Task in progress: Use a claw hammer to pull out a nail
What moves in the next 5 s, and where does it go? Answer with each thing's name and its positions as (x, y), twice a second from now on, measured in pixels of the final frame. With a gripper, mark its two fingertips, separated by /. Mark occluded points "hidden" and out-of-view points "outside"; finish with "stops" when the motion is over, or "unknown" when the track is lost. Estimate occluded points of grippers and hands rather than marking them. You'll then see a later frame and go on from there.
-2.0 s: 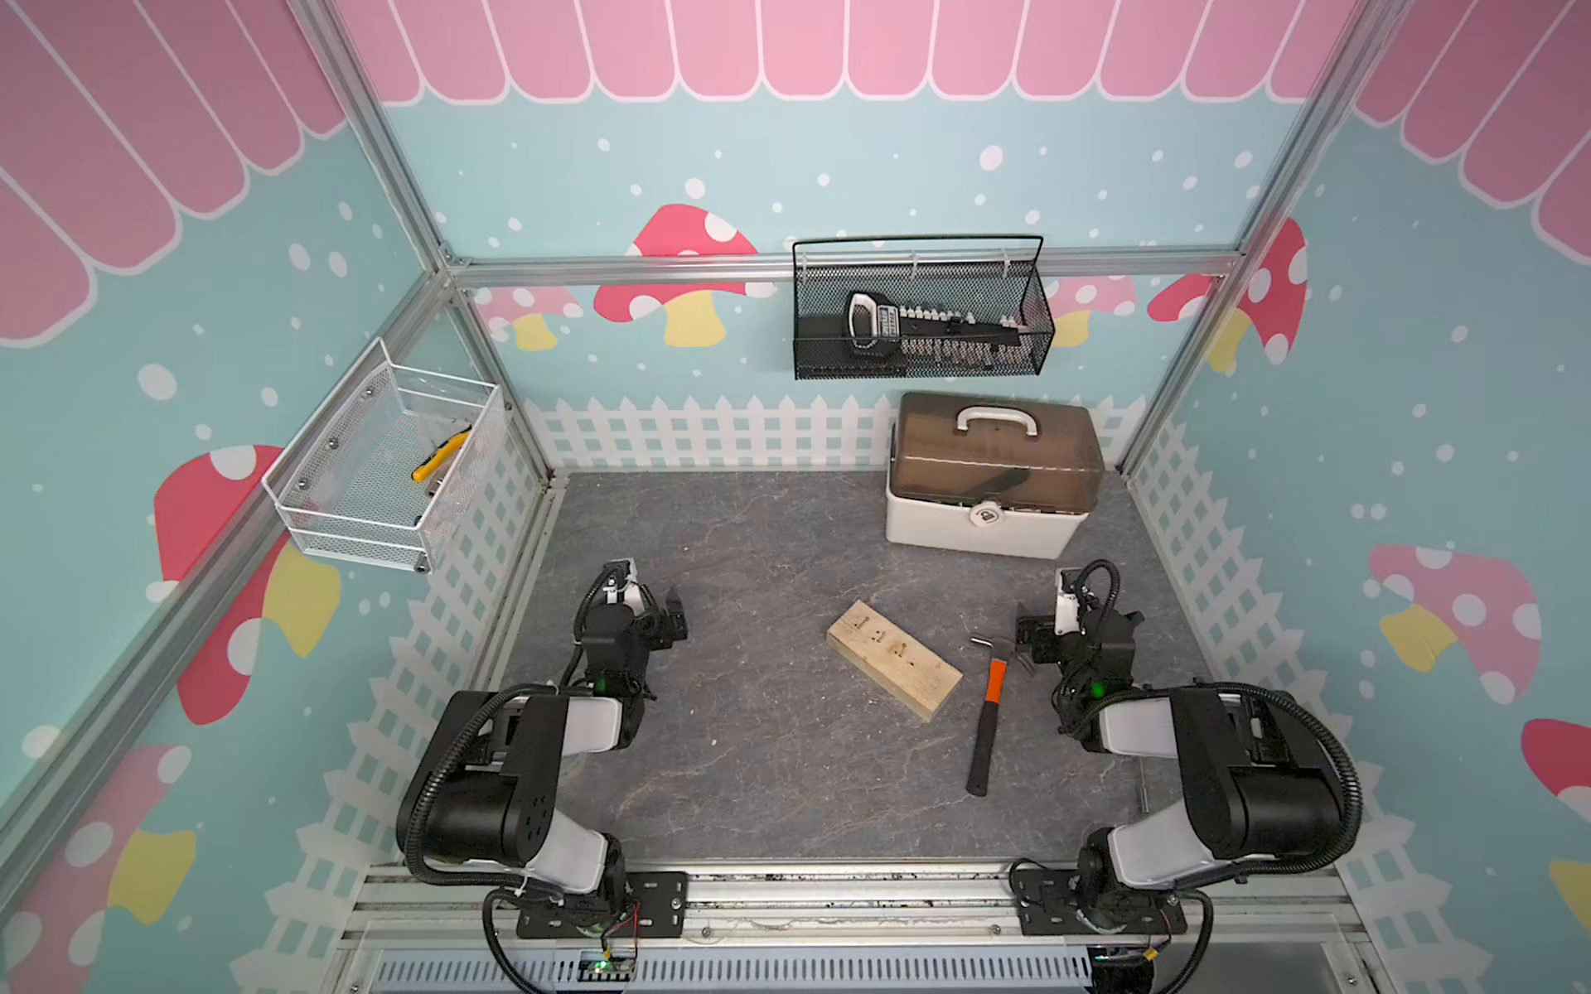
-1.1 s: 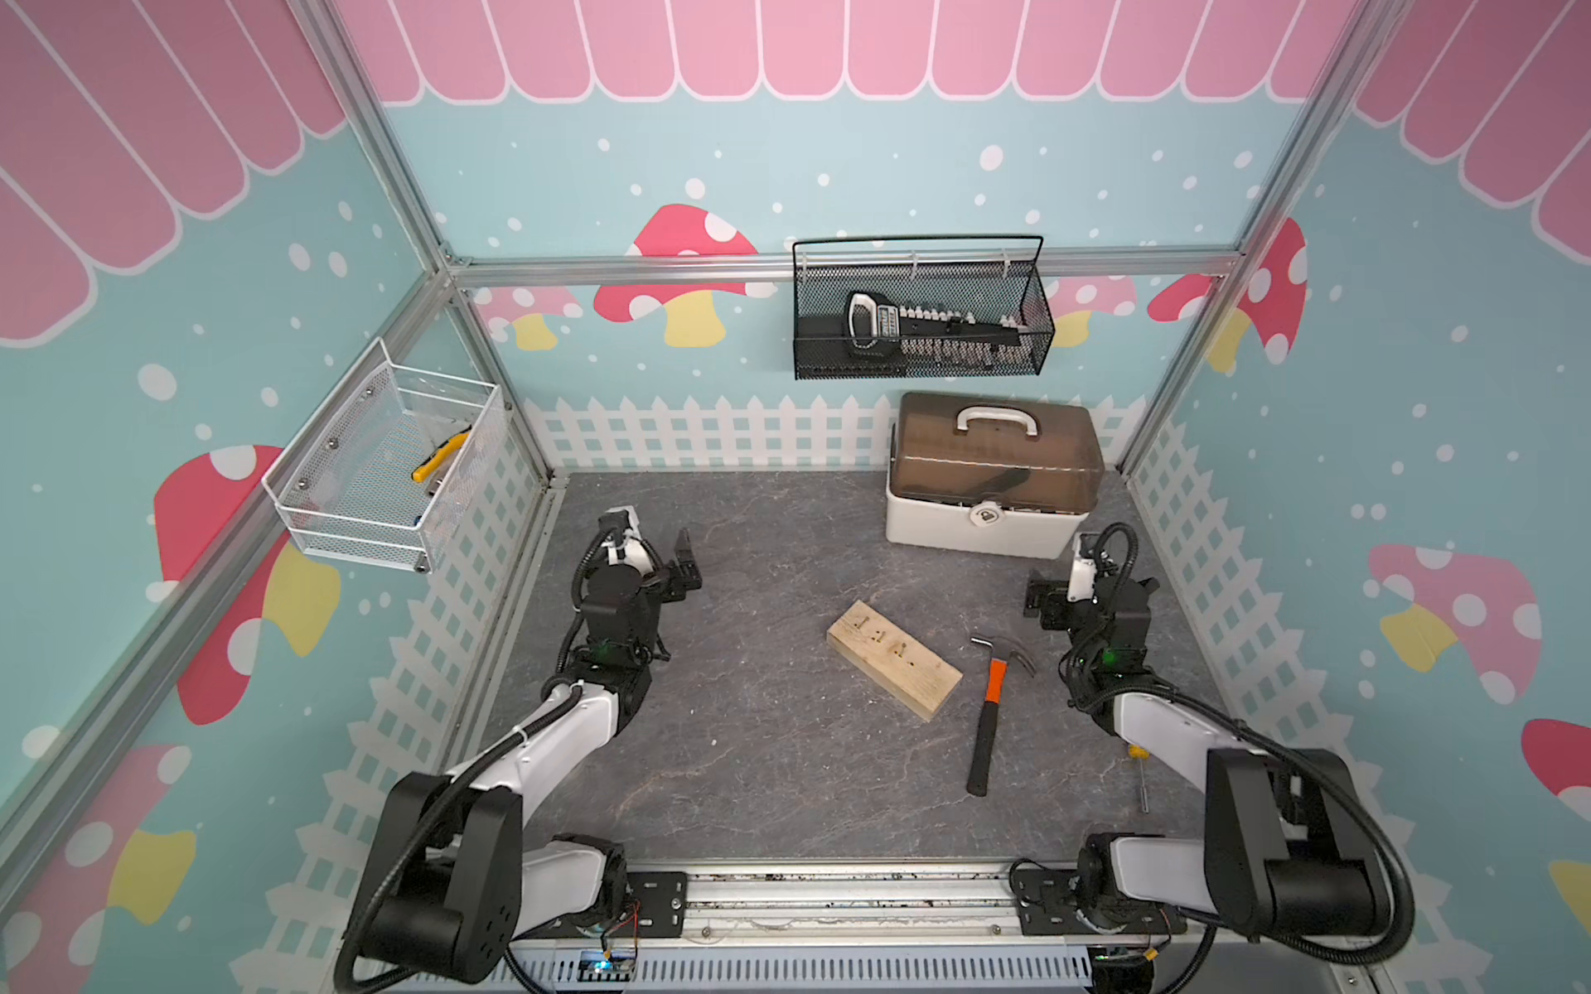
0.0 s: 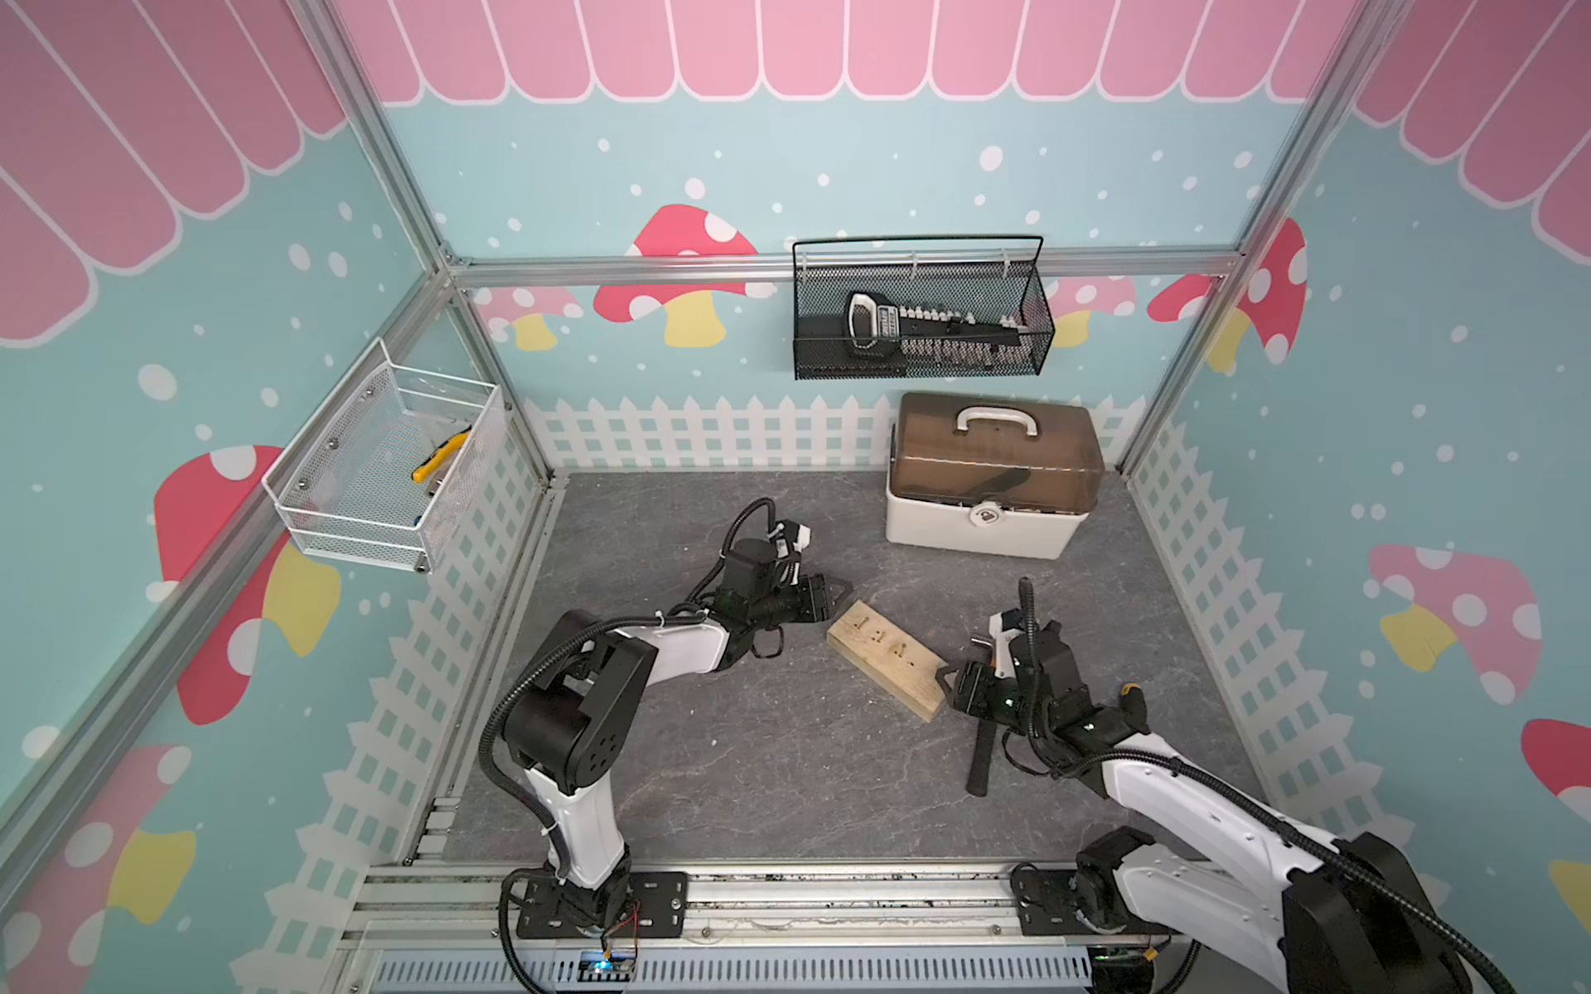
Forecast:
wooden block with nails: (895, 659) (887, 656) (848, 629) (833, 624) stops
orange and black claw hammer: (987, 711) (987, 711) (987, 711) (987, 711) (987, 711) (979, 711) (932, 703) (932, 703) (931, 703) (923, 698) (907, 685)
thin metal nail: (905, 646) (897, 641) (860, 614) (845, 609) stops
robot's left gripper: (826, 588)/(852, 587) (831, 610)/(849, 607) (788, 620)/(800, 615) (751, 609)/(770, 600) (702, 591)/(741, 574) (709, 599)/(759, 592) (711, 616)/(764, 613) (694, 624)/(750, 622) (671, 639)/(729, 635) (658, 633)/(717, 628) (654, 634)/(713, 628)
robot's right gripper: (938, 671)/(965, 684) (921, 673)/(945, 683) (886, 627)/(908, 634) (883, 608)/(917, 612) (968, 703)/(1014, 706) (957, 738)/(986, 742) (907, 726)/(932, 724) (909, 744)/(923, 684) (930, 751)/(906, 703) (922, 735)/(910, 718) (896, 727)/(892, 717)

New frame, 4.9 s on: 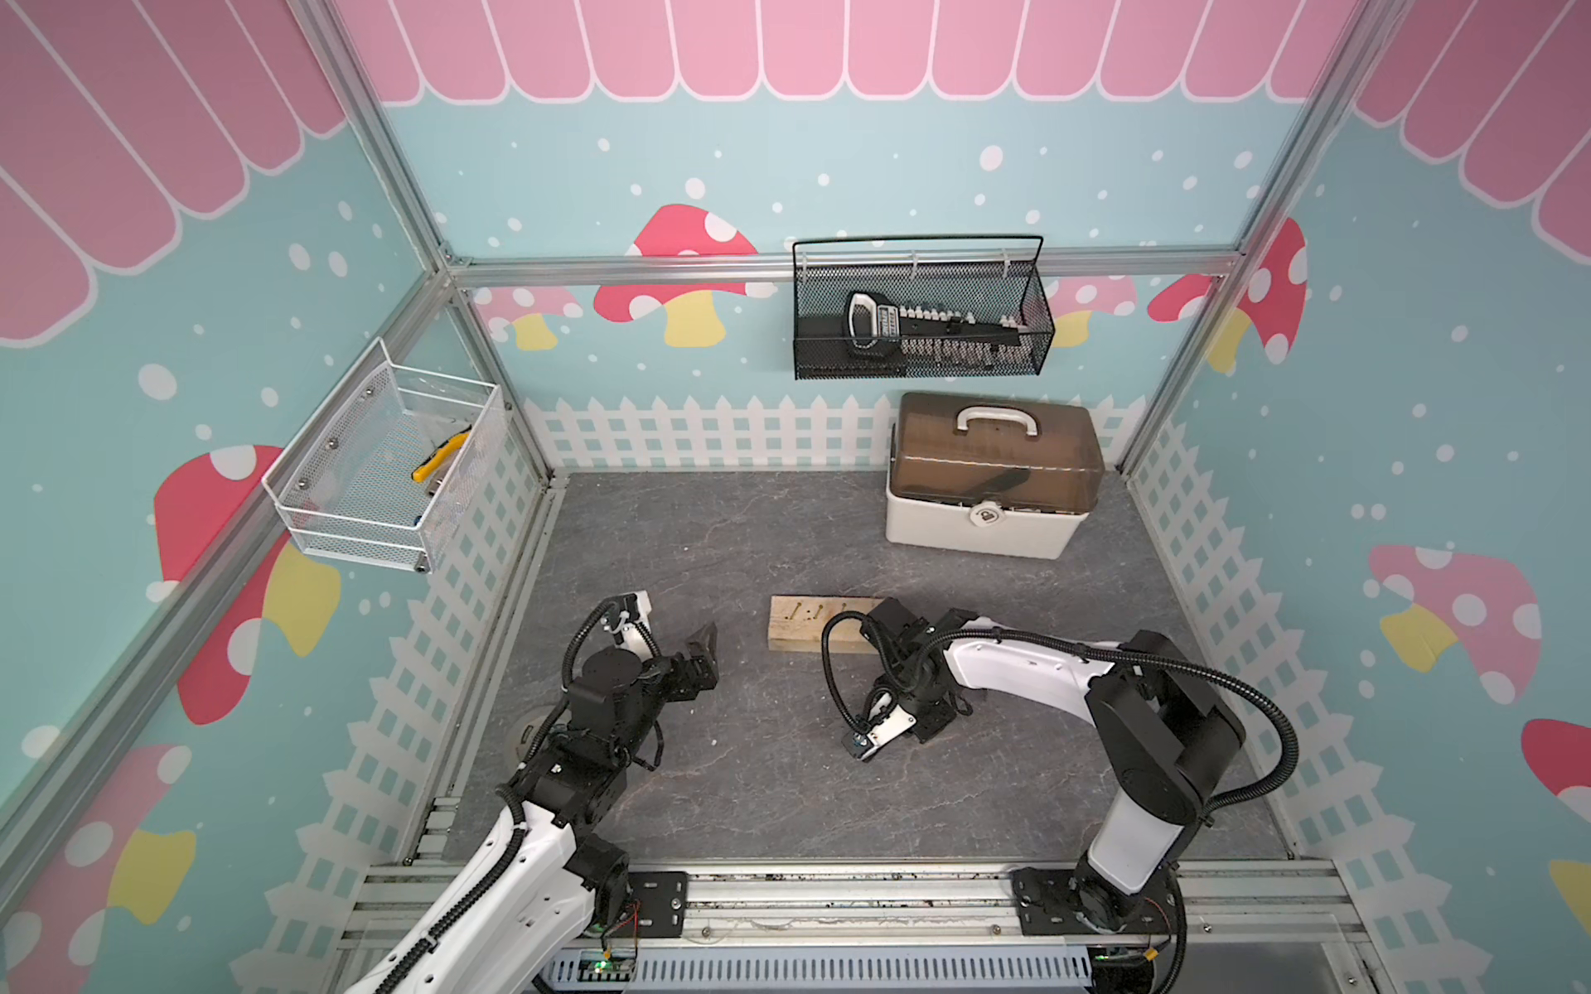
orange and black claw hammer: (905, 688) (918, 671) (932, 654) (945, 639) (951, 630) (950, 629) (947, 631) (930, 636) (927, 641) stops
robot's left gripper: (653, 634)/(713, 628) (682, 624)/(737, 620) (762, 613)/(810, 621) (870, 626)/(912, 651) (920, 608)/(958, 635) (941, 609)/(966, 627) (959, 618)/(967, 624) (939, 627)/(946, 634) (942, 646)/(947, 653) stops
robot's right gripper: (902, 731)/(896, 721) (881, 682)/(881, 671) (902, 623)/(909, 615) (928, 606)/(936, 601) (941, 601)/(949, 598) (942, 599)/(951, 597) (944, 600)/(957, 598) (935, 614)/(983, 601) (921, 599)/(959, 586) (927, 585)/(951, 581) (918, 575)/(942, 578)

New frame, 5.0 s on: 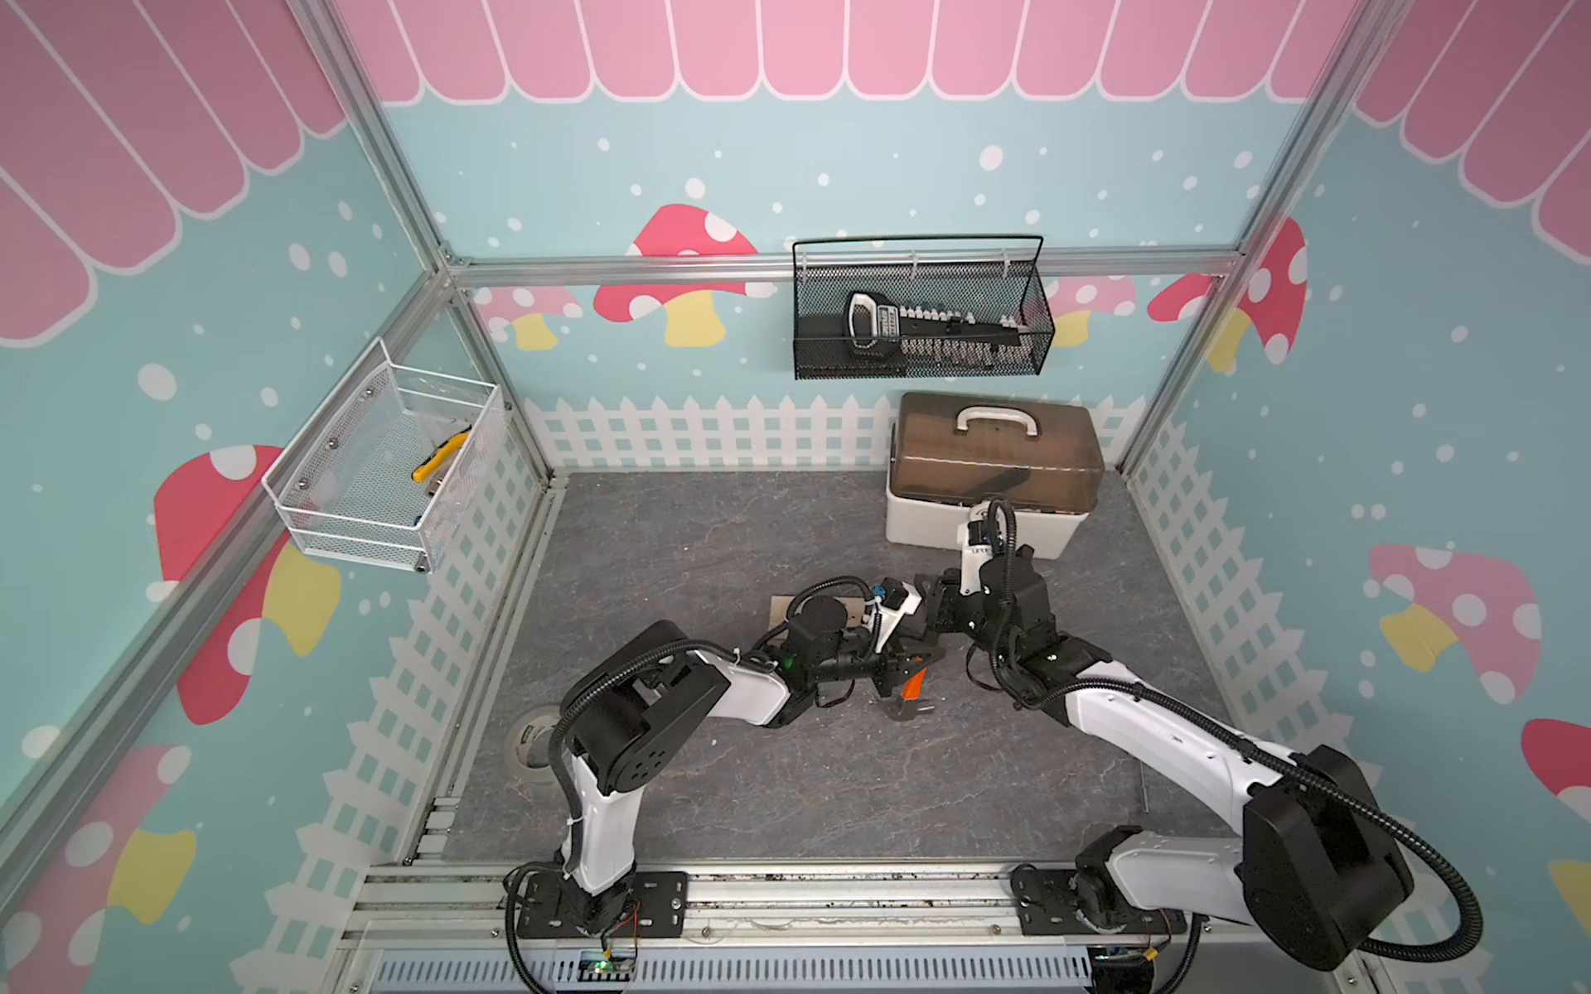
orange and black claw hammer: (922, 651) (920, 648) (927, 642) (928, 628) (896, 587) (866, 573) (856, 570) stops
robot's left gripper: (939, 645)/(944, 653) (938, 640)/(943, 647) (926, 615)/(937, 630) (858, 587)/(880, 606) (741, 575)/(771, 564) (736, 610)/(757, 596) (749, 608)/(768, 597) (752, 612)/(770, 600) stops
robot's right gripper: (918, 575)/(942, 578) (919, 569)/(930, 571) (922, 567)/(934, 569) (927, 567)/(941, 566) (887, 512)/(901, 510) (847, 511)/(862, 508) (830, 514)/(844, 511) (822, 514)/(836, 510) stops

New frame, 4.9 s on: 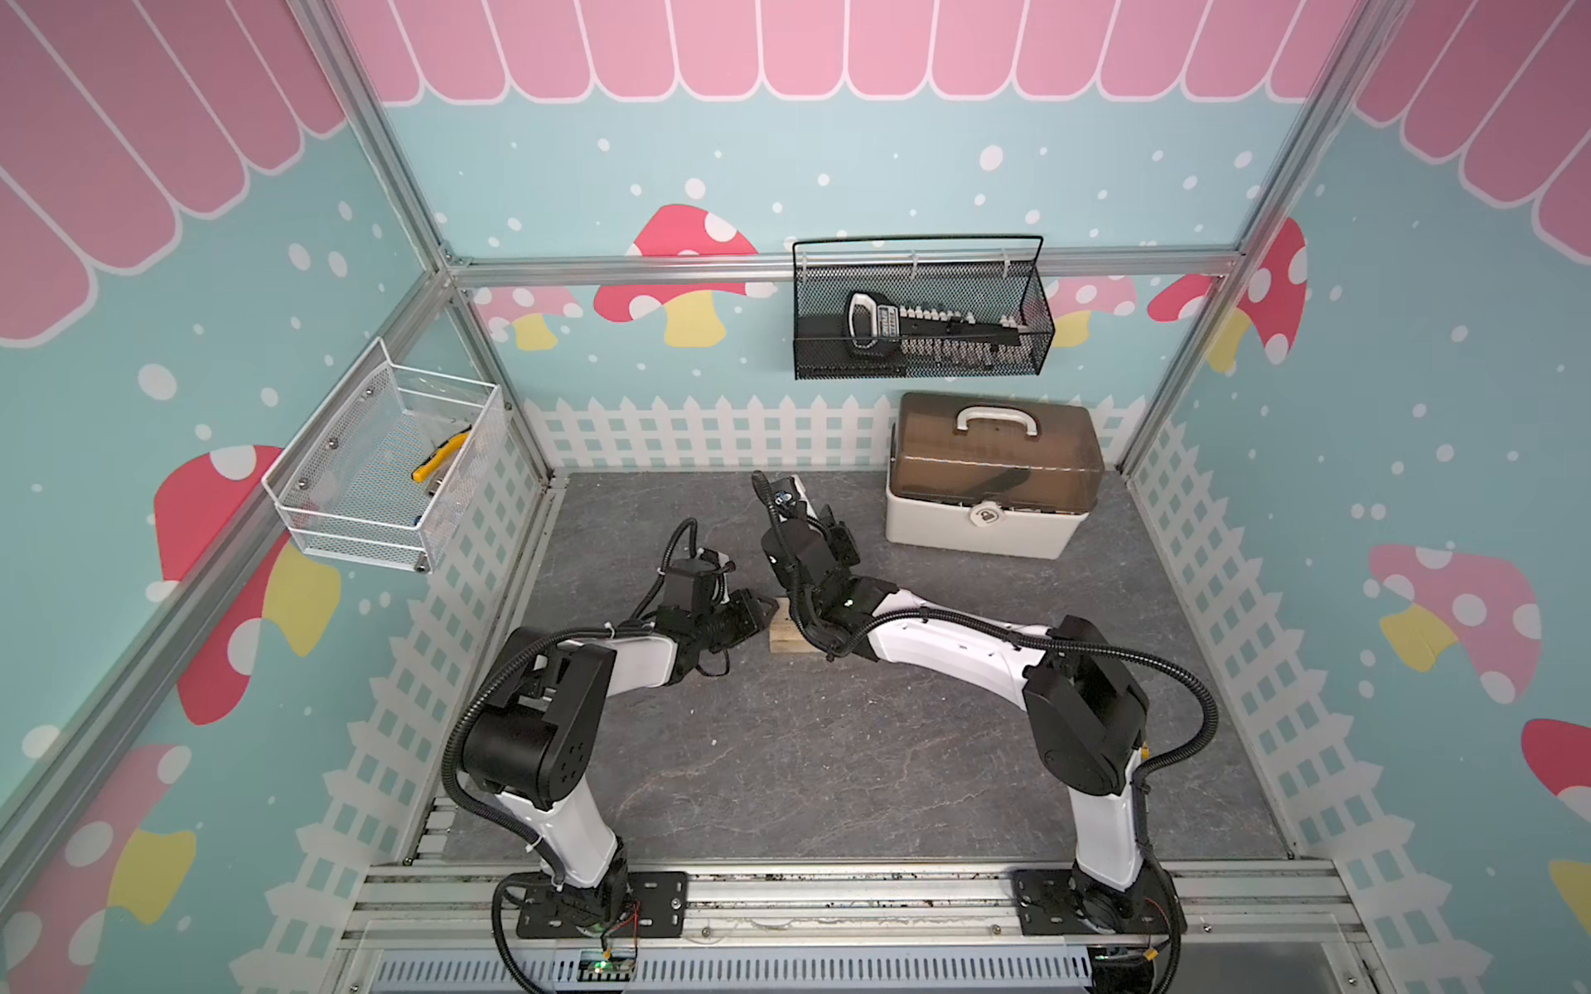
orange and black claw hammer: (845, 569) (856, 574) (868, 578) (878, 576) (888, 573) (897, 569) stops
robot's right gripper: (811, 515)/(825, 512) (847, 514)/(862, 514) (871, 512)/(885, 514) (884, 510)/(898, 513) (893, 509)/(906, 513) (909, 508)/(922, 513) (923, 510)/(934, 516) (933, 521)/(942, 528) (926, 539)/(931, 544) (916, 526)/(923, 531) (913, 517)/(921, 520)

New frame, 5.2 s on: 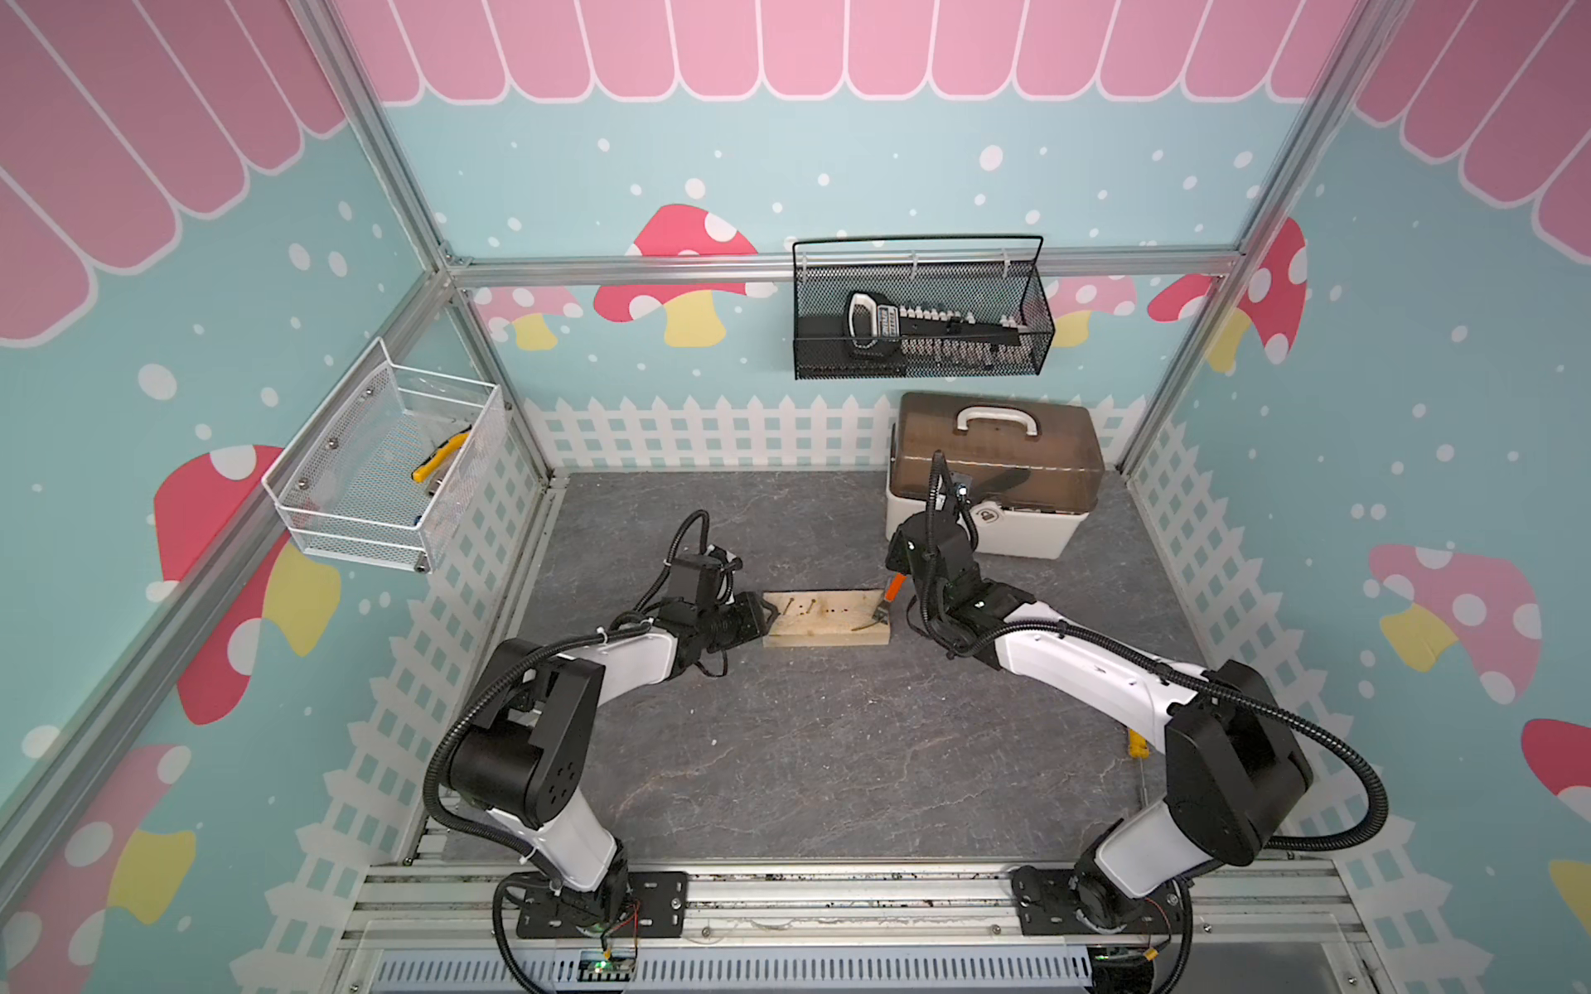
orange and black claw hammer: (902, 574) (912, 584) (917, 581) (920, 584) (917, 592) (914, 601) (909, 603) (905, 601) (912, 605) (944, 618) (952, 616)
thin metal nail: (873, 614) (887, 624) (890, 629) hidden hidden (875, 706) (873, 704) (870, 701) (874, 702) stops
robot's left gripper: (759, 619)/(777, 612) (781, 598)/(802, 597) (866, 610)/(891, 625) (909, 590)/(933, 608) (934, 616)/(939, 623) (917, 618)/(922, 623) (915, 619)/(920, 624) (915, 621)/(919, 625) (906, 608)/(919, 620) (869, 604)/(891, 622) (882, 686)/(902, 708)
robot's right gripper: (914, 517)/(922, 520) (917, 524)/(926, 527) (925, 523)/(934, 525) (923, 539)/(931, 541) (926, 542)/(934, 544) (913, 542)/(932, 544) (905, 547)/(919, 547) (894, 549)/(905, 548) (901, 553)/(907, 553) (935, 563)/(945, 564) (939, 556)/(949, 557)

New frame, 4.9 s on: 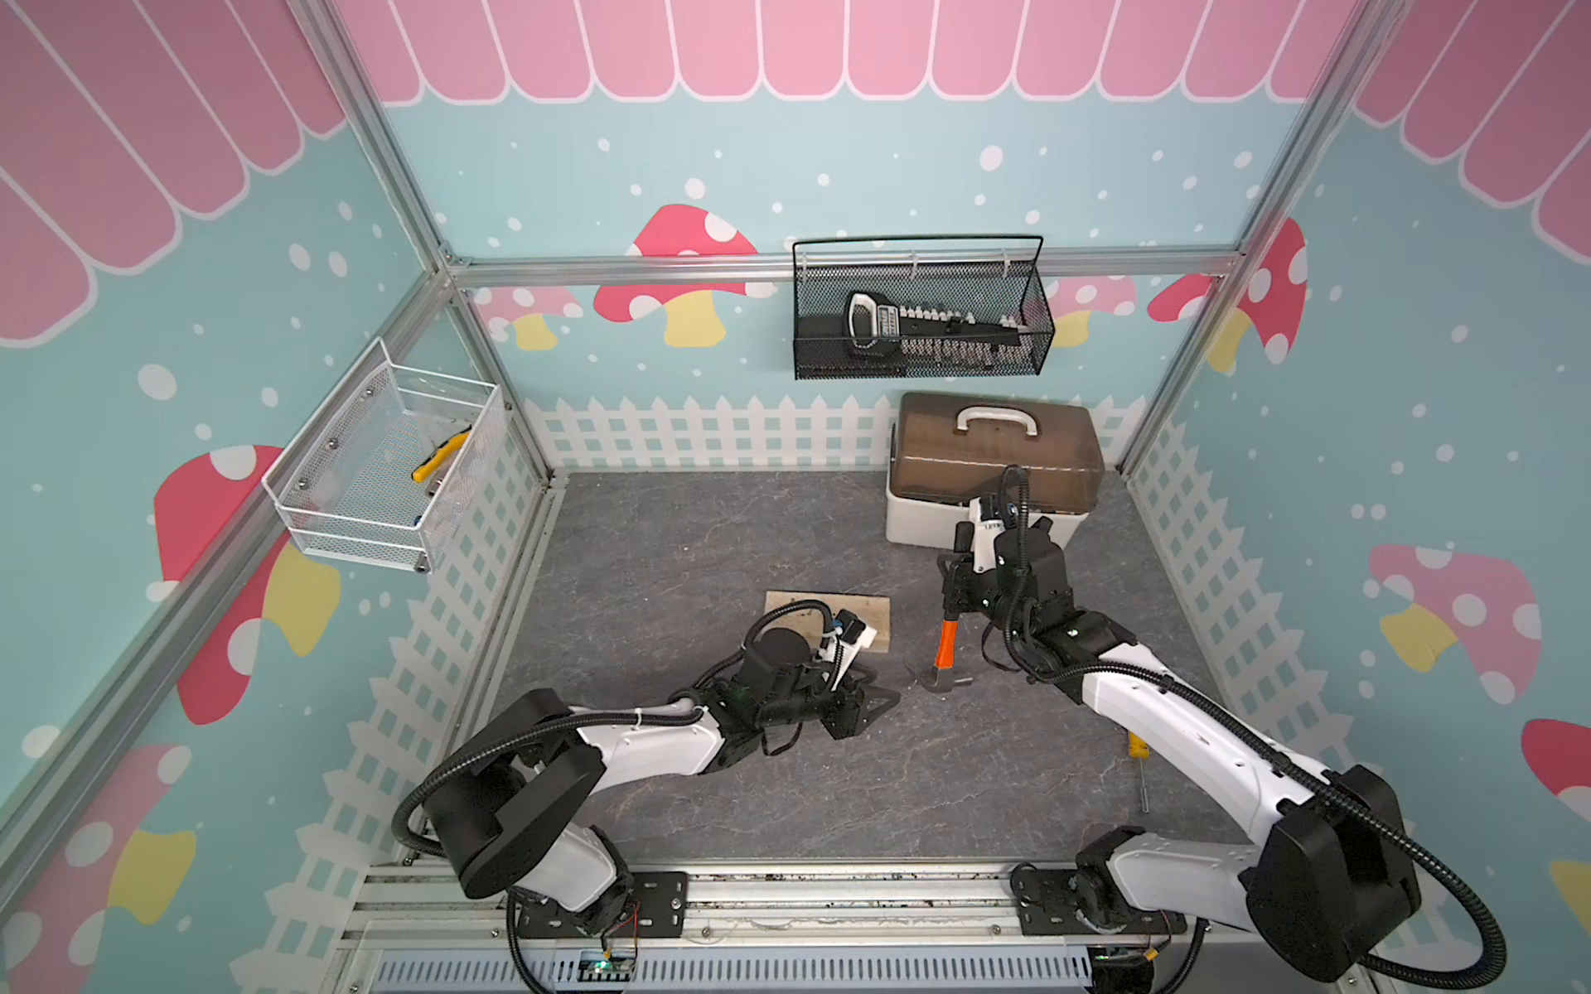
orange and black claw hammer: (952, 616) (952, 616) (952, 618) (950, 629) (947, 629) (943, 631) (938, 632) (907, 599) (852, 589) (839, 585) (837, 579)
thin metal nail: (883, 703) (890, 708) (892, 706) hidden (711, 721) (709, 712) (708, 706) hidden hidden hidden hidden
robot's left gripper: (878, 678)/(898, 700) (903, 688)/(914, 700) (909, 690)/(910, 692) (891, 647)/(893, 648) (768, 644)/(771, 644) (725, 670)/(727, 670) (720, 661)/(736, 658) (719, 632)/(740, 626) (747, 610)/(771, 600) (756, 607)/(776, 598) (762, 609)/(780, 600)
robot's right gripper: (941, 556)/(951, 557) (939, 557)/(949, 558) (939, 557)/(949, 558) (936, 575)/(946, 575) (937, 565)/(948, 564) (944, 559)/(955, 560) (926, 577)/(937, 576) (912, 543)/(923, 543) (850, 523)/(861, 523) (833, 526)/(844, 525) (812, 526)/(823, 525)

